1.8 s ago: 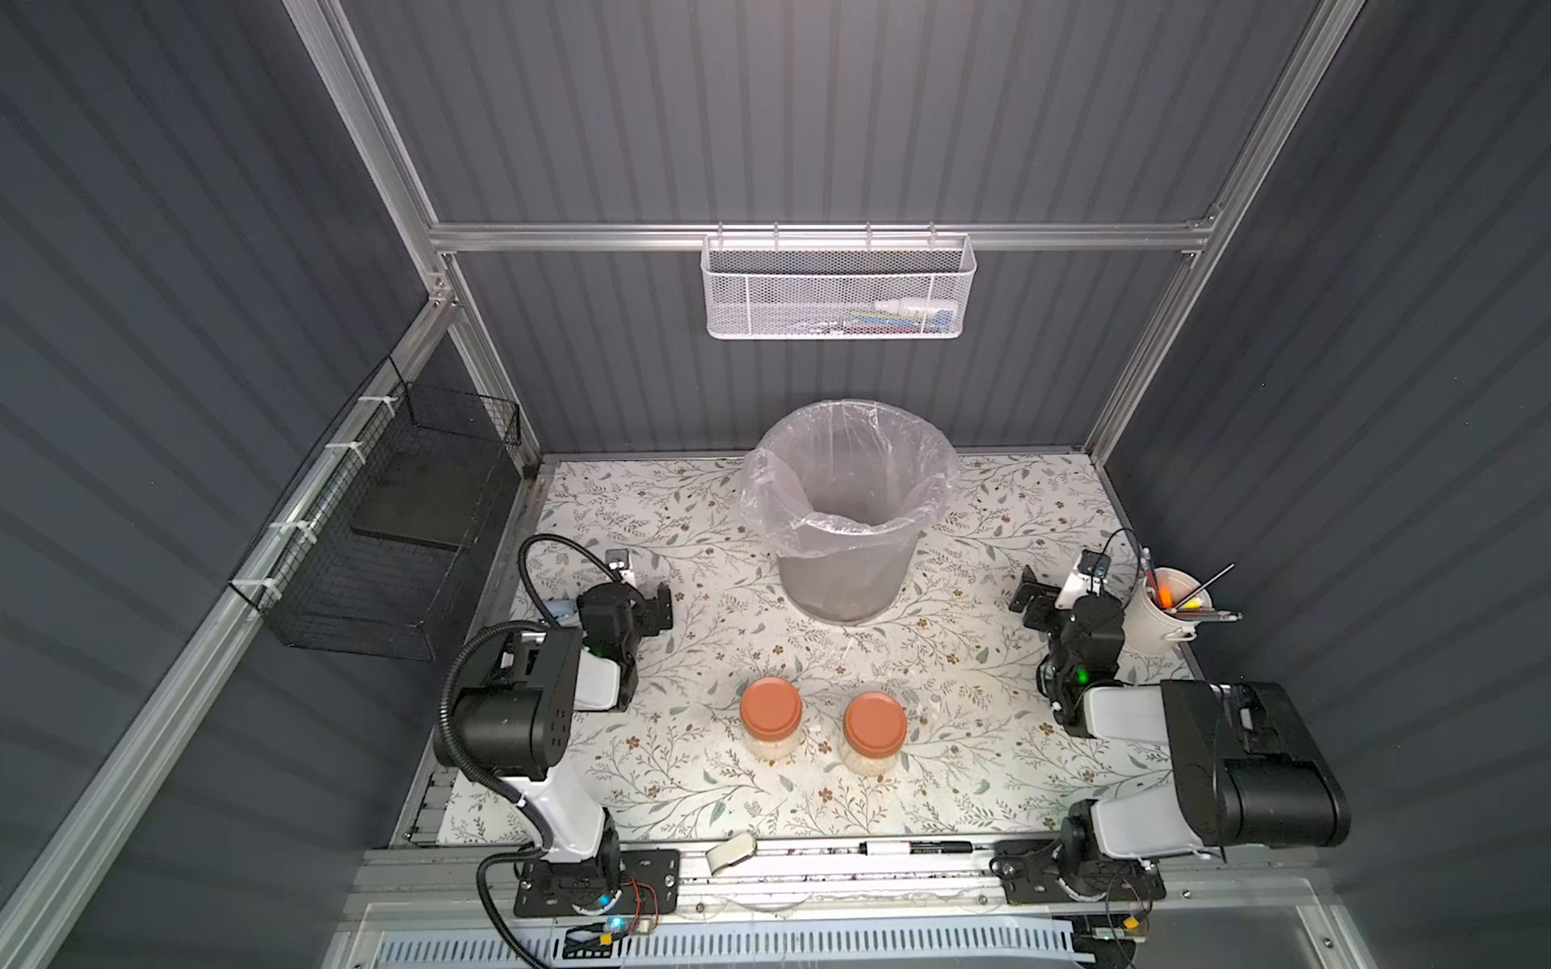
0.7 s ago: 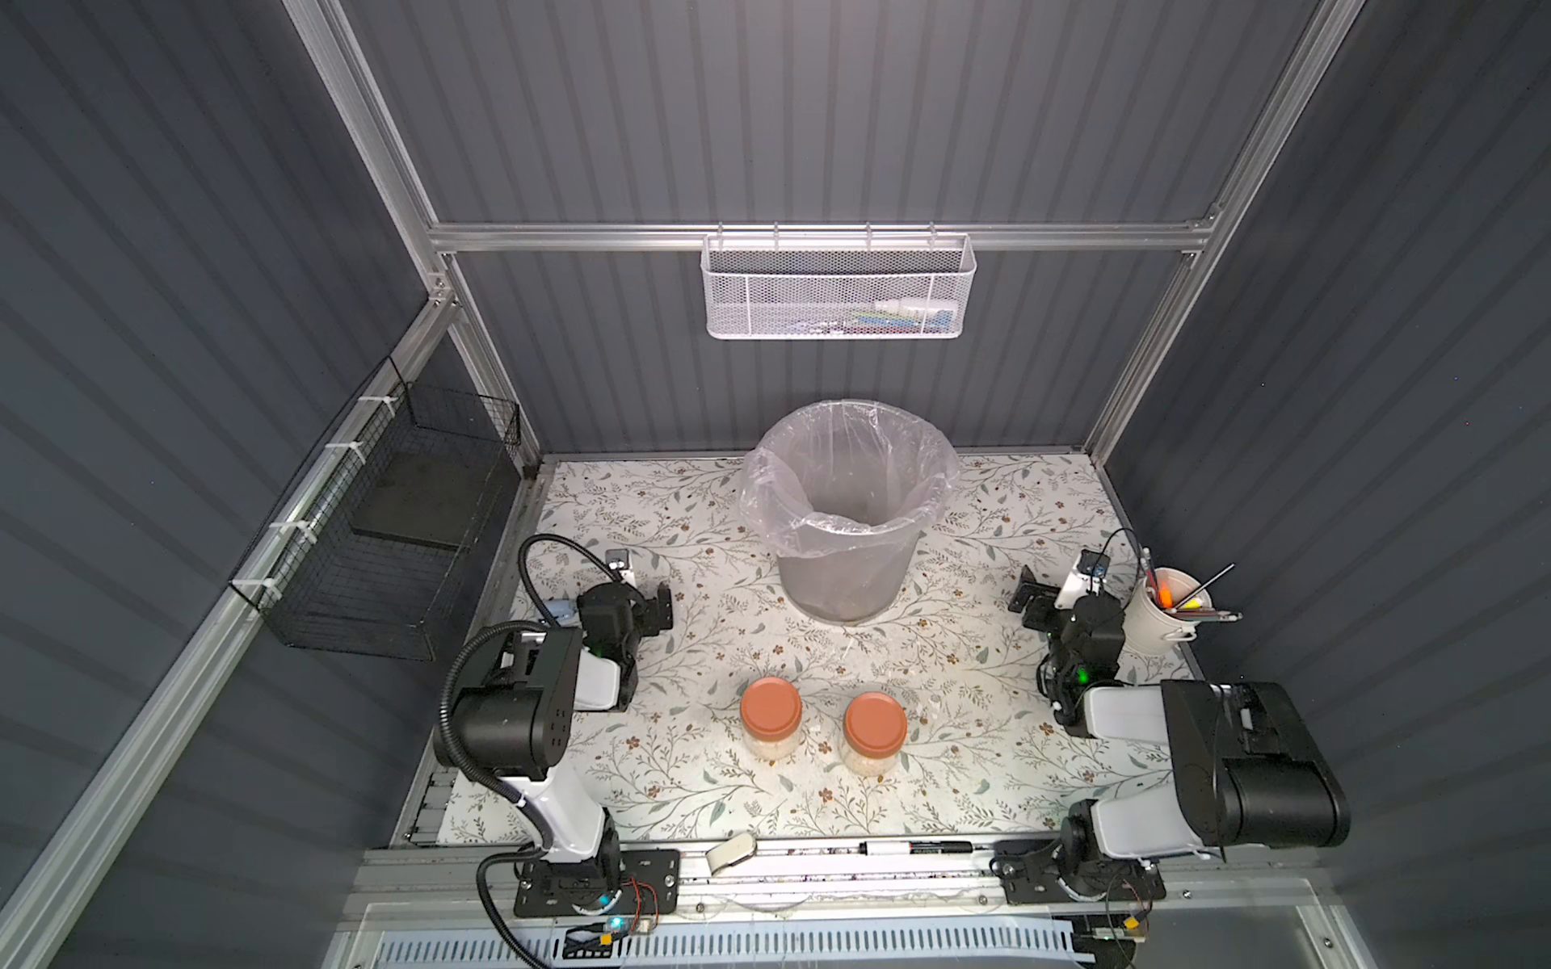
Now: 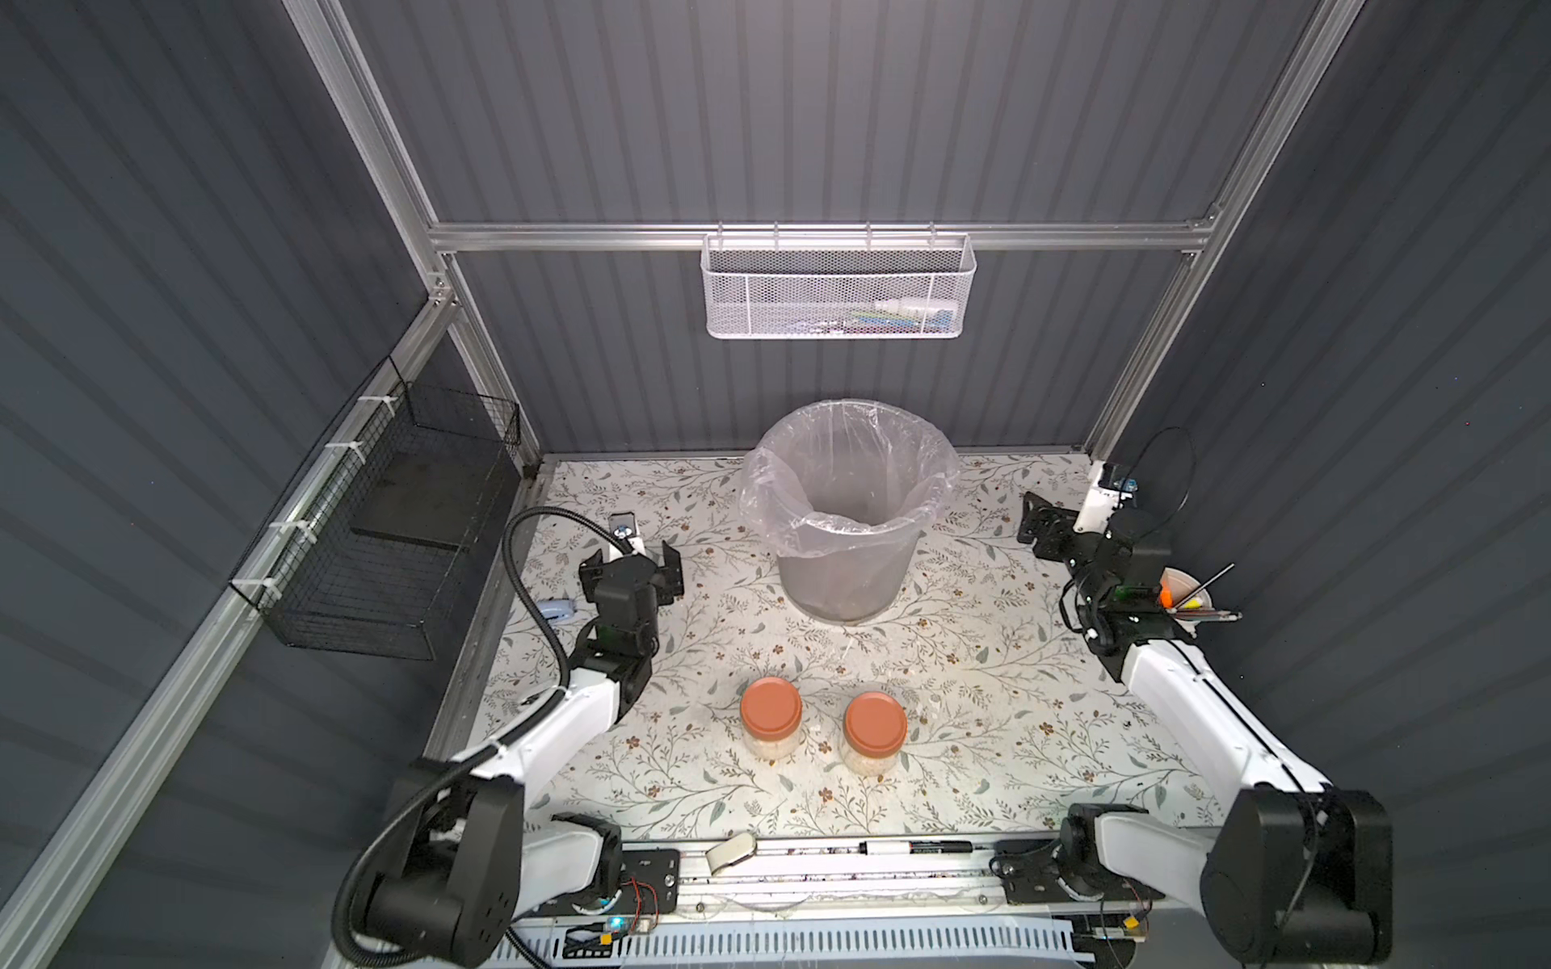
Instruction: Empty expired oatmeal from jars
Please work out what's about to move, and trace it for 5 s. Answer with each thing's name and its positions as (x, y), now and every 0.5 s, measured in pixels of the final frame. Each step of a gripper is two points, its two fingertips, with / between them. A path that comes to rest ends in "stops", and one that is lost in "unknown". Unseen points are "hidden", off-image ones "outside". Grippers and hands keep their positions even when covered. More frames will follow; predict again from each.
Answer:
clear oatmeal jar: (771, 724) (771, 724) (771, 724) (771, 724) (771, 724) (777, 713) (794, 684) (807, 659) (808, 645) (809, 631) (814, 617)
orange jar lid: (771, 707) (771, 707) (771, 707) (771, 707) (771, 707) (778, 695) (795, 664) (810, 636) (815, 616) (820, 596) (825, 581)
left gripper: (671, 545)/(596, 552) (683, 581)/(611, 582) (691, 615)/(622, 609) (679, 638)/(613, 627) (677, 646)/(613, 633) (698, 660)/(638, 643) (745, 688)/(693, 662) (787, 706)/(740, 674) (806, 684)/(758, 653) (826, 663)/(776, 631) (838, 650)/(786, 617)
right gripper: (1020, 535)/(1028, 494) (915, 636)/(944, 630) (820, 715)/(865, 737) (771, 716)/(812, 740) (758, 718)/(798, 741) (759, 705)/(798, 726) (774, 675)/(812, 694) (786, 647)/(825, 665) (793, 624)/(830, 645) (800, 600)/(834, 626) (807, 580)/(837, 609)

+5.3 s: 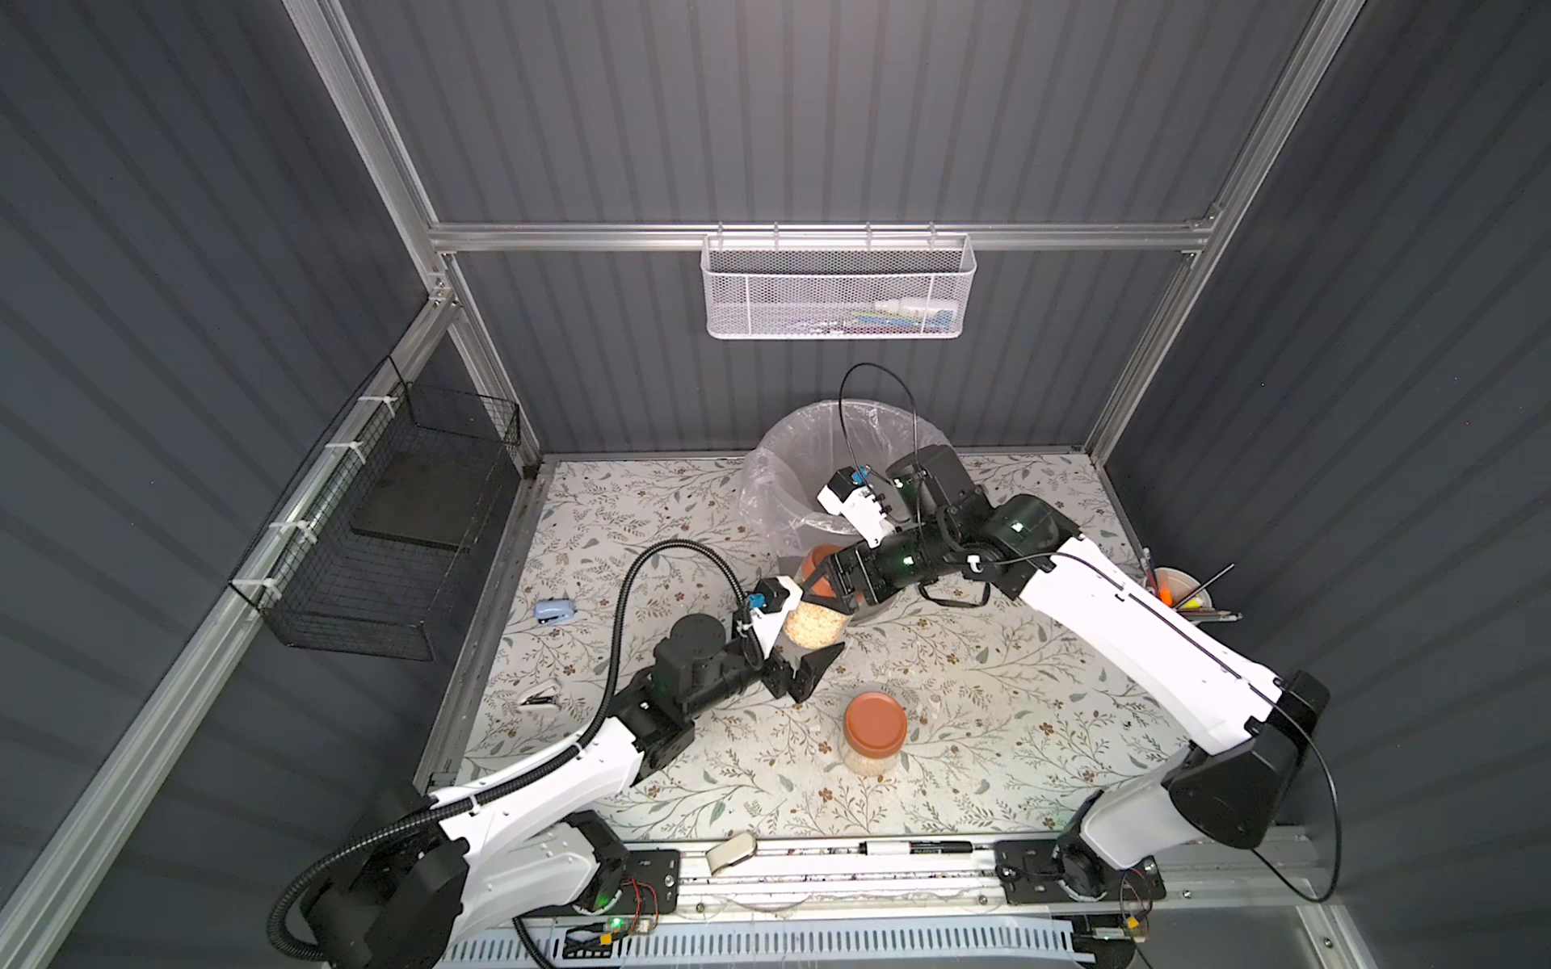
clear oatmeal jar: (819, 608) (819, 608) (819, 602) (816, 593) (813, 551) (816, 490) (815, 471) (809, 451) (813, 455) (815, 463) (797, 453)
orange jar lid: (829, 574) (829, 574) (831, 566) (831, 560) (831, 521) (839, 460) (837, 441) (831, 419) (836, 425) (841, 434) (822, 423)
left gripper: (843, 647)/(790, 610) (851, 633)/(796, 596) (851, 624)/(797, 588) (848, 620)/(794, 579) (845, 585)/(793, 540) (851, 528)/(798, 481) (847, 507)/(796, 462) (841, 487)/(790, 443) (843, 493)/(793, 447) (842, 500)/(796, 451) (826, 486)/(780, 440)
right gripper: (812, 569)/(838, 601) (812, 569)/(838, 601) (814, 562)/(840, 595) (820, 550)/(849, 580) (831, 519)/(862, 525) (837, 471)/(865, 459) (826, 440)/(855, 437) (816, 424)/(845, 411) (820, 433)/(850, 414) (840, 444)/(865, 419) (850, 412)/(870, 392)

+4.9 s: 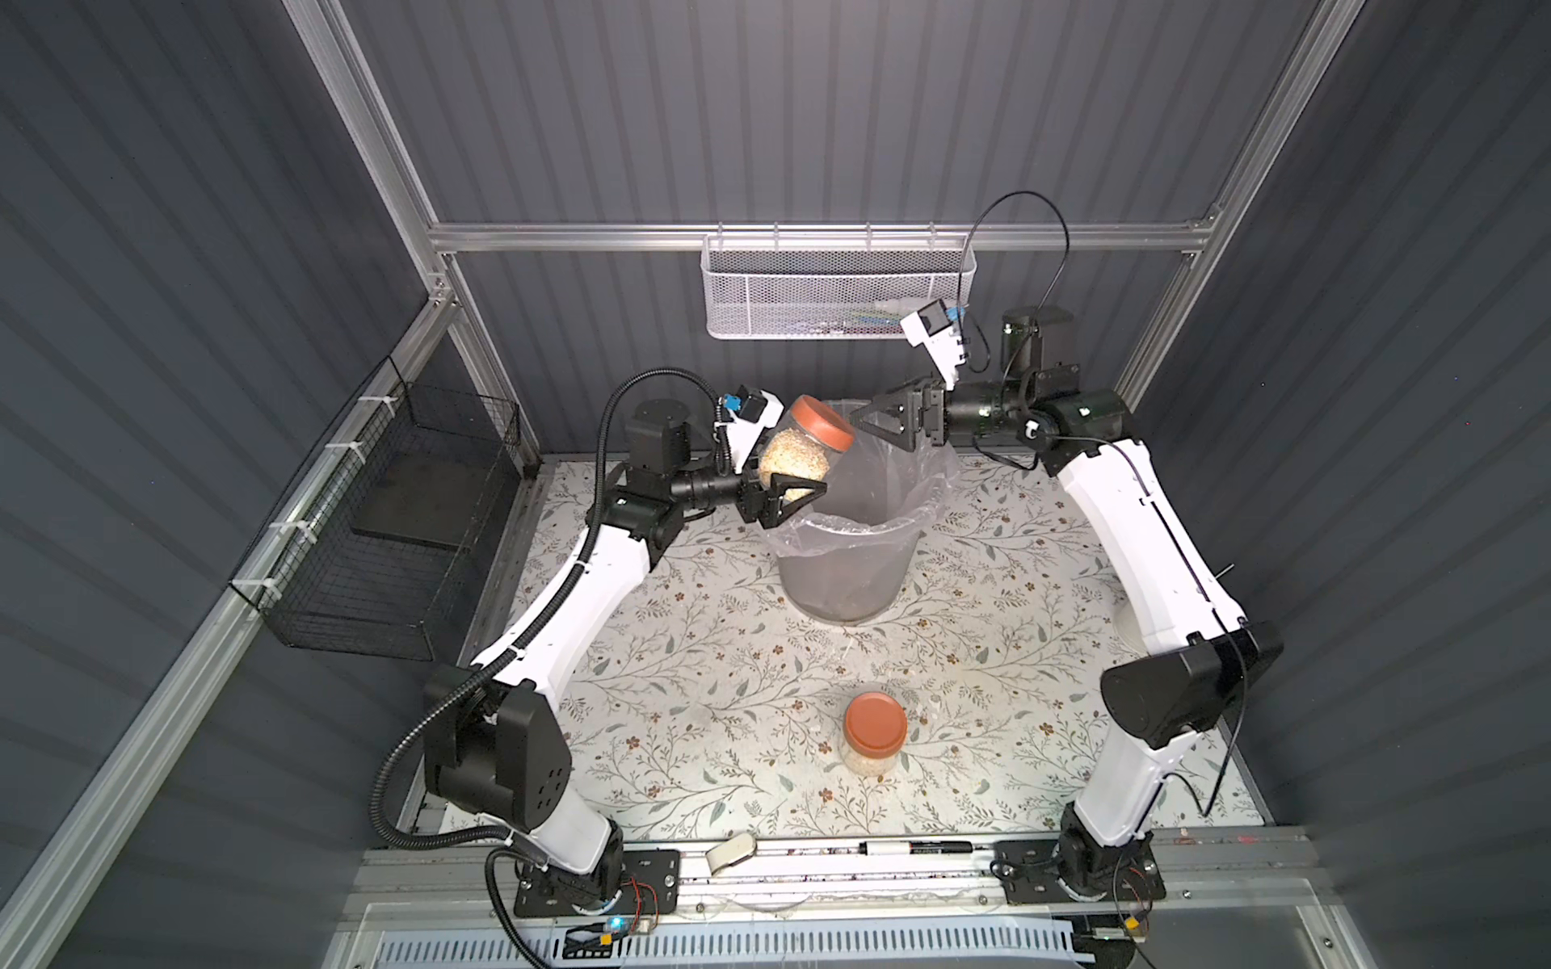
clear oatmeal jar: (797, 453) (797, 451) (795, 453) (784, 469) (777, 508) (770, 517) (768, 521) (768, 521) (773, 532) stops
orange jar lid: (822, 424) (822, 422) (819, 422) (806, 436) (798, 479) (792, 488) (790, 492) (792, 492) (799, 505) stops
left gripper: (826, 487)/(780, 441) (826, 484)/(780, 438) (825, 486)/(778, 440) (816, 504)/(767, 457) (804, 547)/(760, 496) (801, 556)/(753, 505) (800, 559)/(751, 509) (800, 560)/(751, 509) (802, 573)/(756, 518) stops
right gripper: (853, 419)/(872, 397) (836, 385)/(860, 371) (809, 410)/(836, 392) (780, 436)/(814, 421) (779, 458)/(814, 473) (776, 473)/(812, 488) (778, 486)/(812, 489) (780, 498)/(814, 485) (805, 515)/(823, 480) (799, 498)/(824, 488) (792, 473)/(822, 476)

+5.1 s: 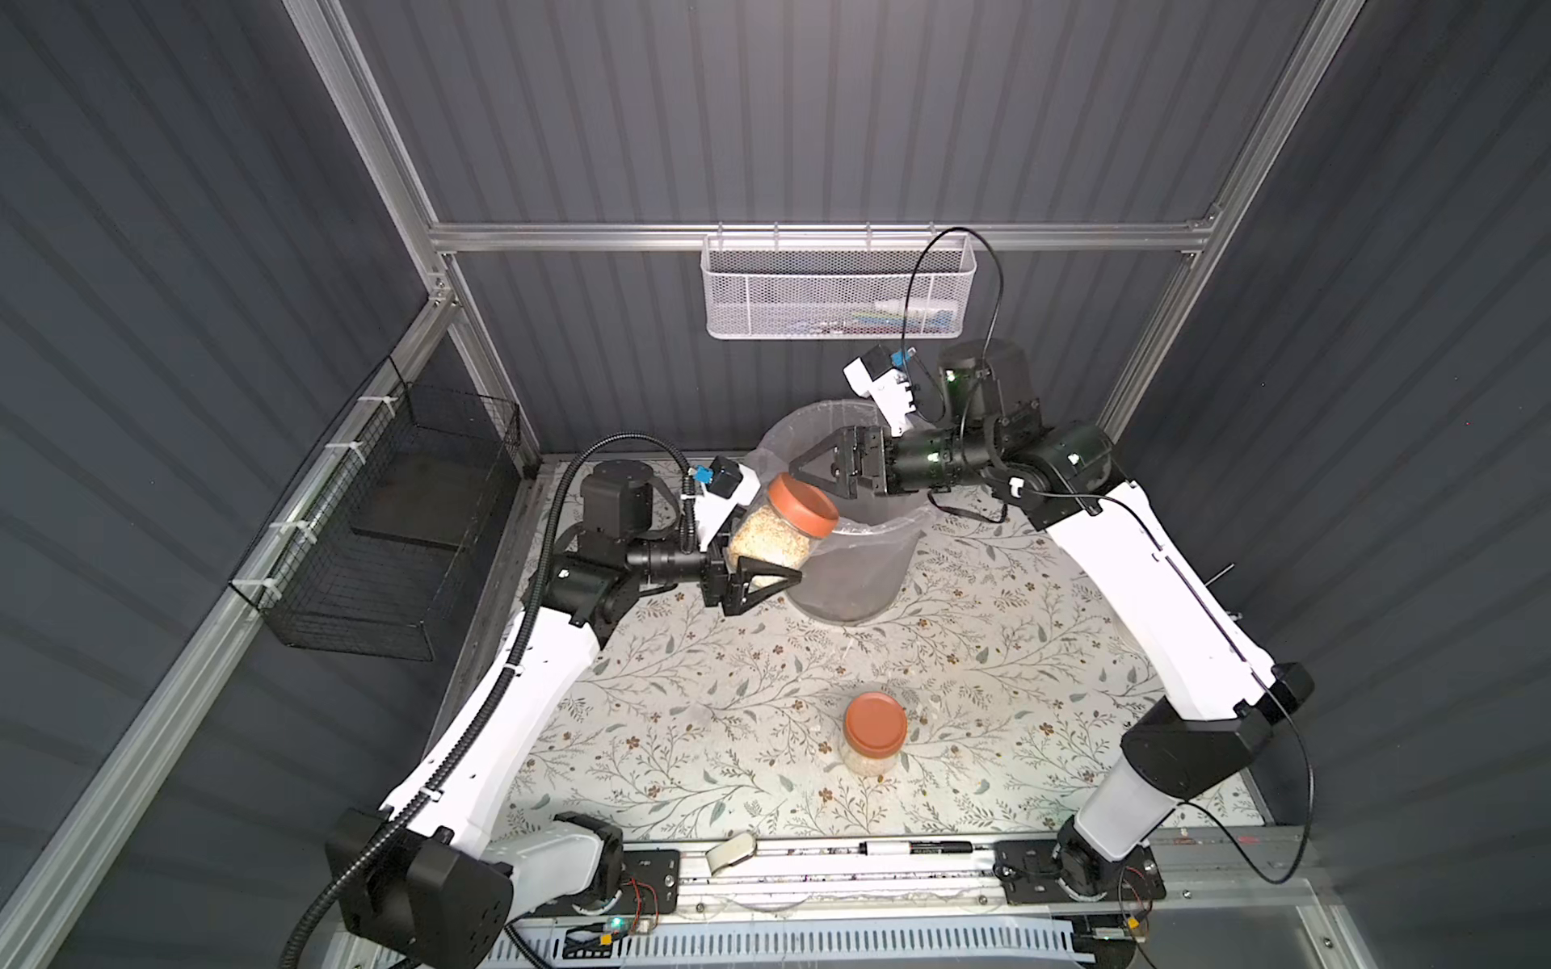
clear oatmeal jar: (775, 533) (775, 533) (778, 542) (781, 540) (784, 540) (786, 536) (782, 528) (780, 521) (782, 482) (785, 451) (805, 457)
orange jar lid: (802, 506) (805, 509) (807, 516) (808, 514) (814, 513) (838, 499) (902, 498) (999, 543) (996, 624) (984, 627) (984, 631)
left gripper: (802, 574)/(756, 518) (802, 574)/(756, 518) (802, 581)/(761, 525) (803, 580)/(761, 524) (806, 584)/(765, 526) (808, 581)/(766, 522) (806, 571)/(763, 514) (805, 564)/(761, 509) (805, 522)/(765, 469) (800, 487)/(771, 436) (812, 491)/(792, 438)
right gripper: (790, 468)/(822, 472) (768, 492)/(814, 506) (776, 495)/(818, 511) (780, 512)/(823, 507) (795, 526)/(829, 497) (827, 517)/(852, 476) (890, 509)/(912, 472) (981, 547)/(1003, 518) (970, 618)/(1005, 610) (960, 620)/(999, 620) (959, 606)/(980, 587)

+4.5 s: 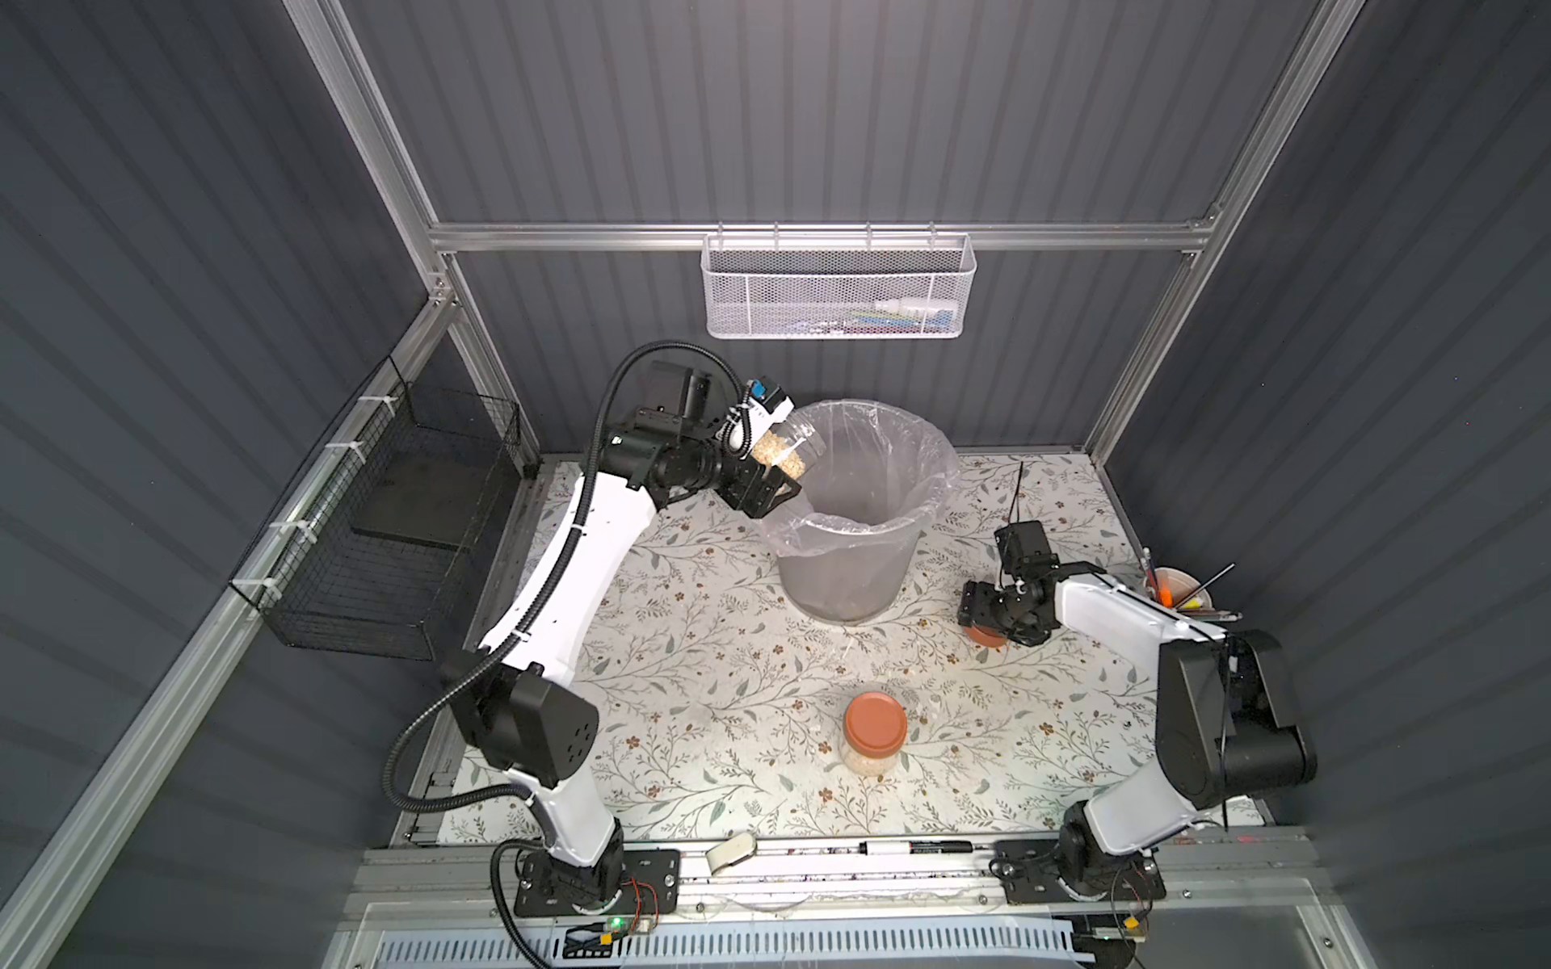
clear oatmeal jar: (785, 451) (805, 457) (824, 463) (855, 483) (868, 501) (863, 506) (856, 504) (849, 503) (842, 502) stops
left gripper: (800, 487)/(771, 436) (812, 491)/(792, 438) (824, 494)/(814, 441) (846, 506)/(861, 458) (856, 518)/(887, 482) (843, 521)/(892, 499) (834, 511)/(885, 511) (827, 507)/(878, 514) (821, 504)/(872, 517) stops
right gripper: (960, 620)/(999, 620) (959, 606)/(980, 587) (957, 591)/(962, 555) (959, 557)/(959, 524) (953, 535)/(950, 506) (945, 533)/(940, 509) stops

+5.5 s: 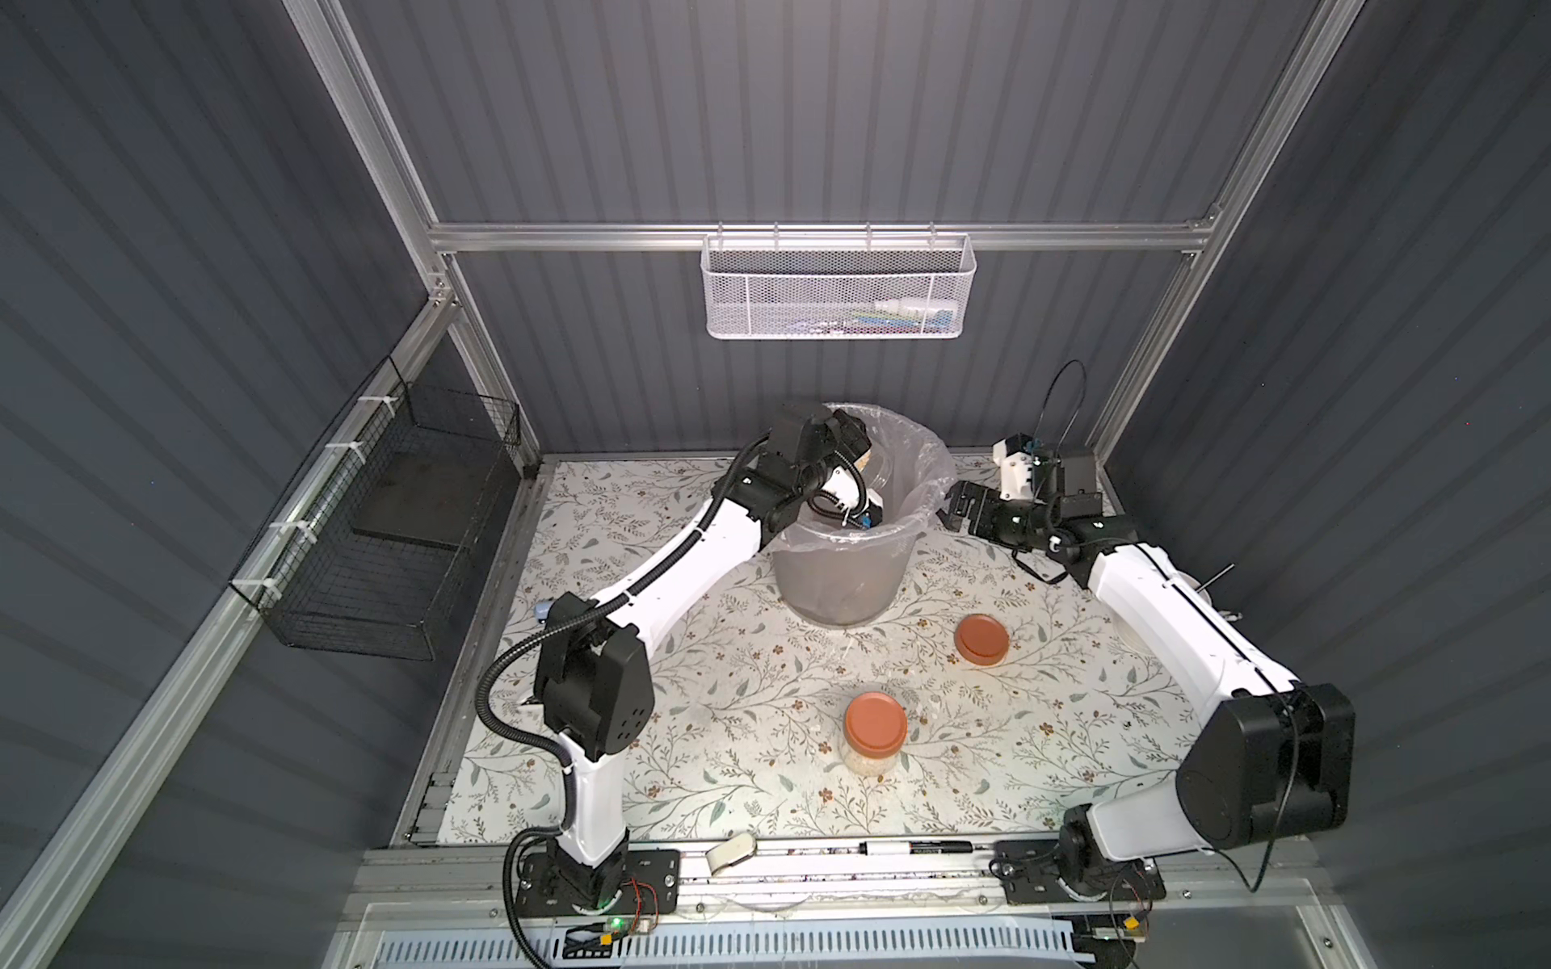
clear oatmeal jar: (841, 494) (841, 497) (848, 414) (818, 420) (812, 410) (812, 395) (812, 381) (829, 401) (838, 417) stops
left gripper: (819, 494)/(872, 514) (819, 497)/(875, 511) (841, 402)/(872, 446) (823, 453)/(808, 417) (828, 441)/(794, 404) (839, 415)/(793, 394) (851, 388)/(793, 385) (869, 420)/(812, 404) (876, 440)/(821, 417) stops
right gripper: (943, 526)/(938, 504) (945, 526)/(938, 504) (948, 523)/(940, 499) (946, 521)/(934, 495) (938, 518)/(919, 485) (929, 514)/(902, 474) (920, 510)/(885, 463) (915, 433)/(892, 389) (871, 432)/(855, 404) (848, 440)/(833, 411) (843, 438)/(829, 409)

